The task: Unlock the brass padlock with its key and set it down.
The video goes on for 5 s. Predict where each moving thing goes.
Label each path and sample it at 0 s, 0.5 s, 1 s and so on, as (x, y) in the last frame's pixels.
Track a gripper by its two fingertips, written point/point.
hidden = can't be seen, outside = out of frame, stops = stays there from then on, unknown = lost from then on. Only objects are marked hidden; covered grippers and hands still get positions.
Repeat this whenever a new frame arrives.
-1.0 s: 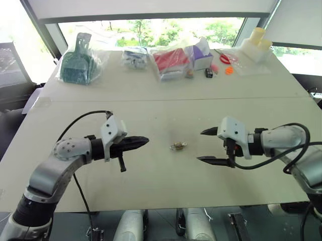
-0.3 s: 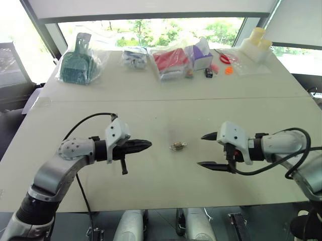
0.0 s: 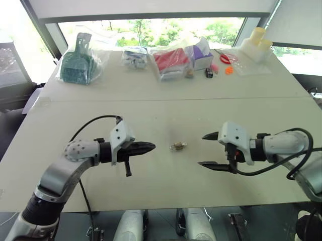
brass padlock with key: (178, 146) (178, 146) (178, 146) (179, 147) (175, 139) (174, 136) (173, 132) (174, 137) (173, 134) (172, 132) (172, 131)
left gripper: (155, 146)/(155, 147) (165, 138)/(173, 159) (177, 137)/(184, 156) (180, 143)/(183, 149) (177, 135)/(179, 142) (175, 132)/(178, 139) (174, 128)/(176, 136) (176, 133)/(177, 141) (175, 130)/(176, 139) (174, 127)/(176, 136) (173, 126)/(174, 133)
right gripper: (202, 138)/(198, 163) (201, 138)/(197, 163) (201, 139)/(196, 163) (201, 139)/(195, 163) (190, 122)/(185, 147) (182, 116)/(178, 136) (178, 130)/(178, 132) (178, 135)/(178, 137) (176, 131)/(175, 135) (173, 128)/(172, 133) (172, 127)/(171, 131)

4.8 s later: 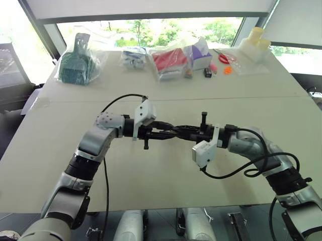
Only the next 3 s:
brass padlock with key: (172, 131) (172, 131) (172, 131) (172, 131) (172, 130) (173, 130) (178, 124)
left gripper: (175, 127)/(176, 135) (171, 124)/(173, 131) (168, 121)/(170, 127) (168, 128)/(168, 130) (167, 131)/(167, 133) (165, 131)/(165, 133) (161, 136)/(161, 137)
right gripper: (172, 128)/(171, 132) (172, 127)/(171, 131) (172, 127)/(172, 131) (172, 127)/(172, 131) (172, 126)/(172, 130) (173, 126)/(173, 130) (177, 121)/(177, 126)

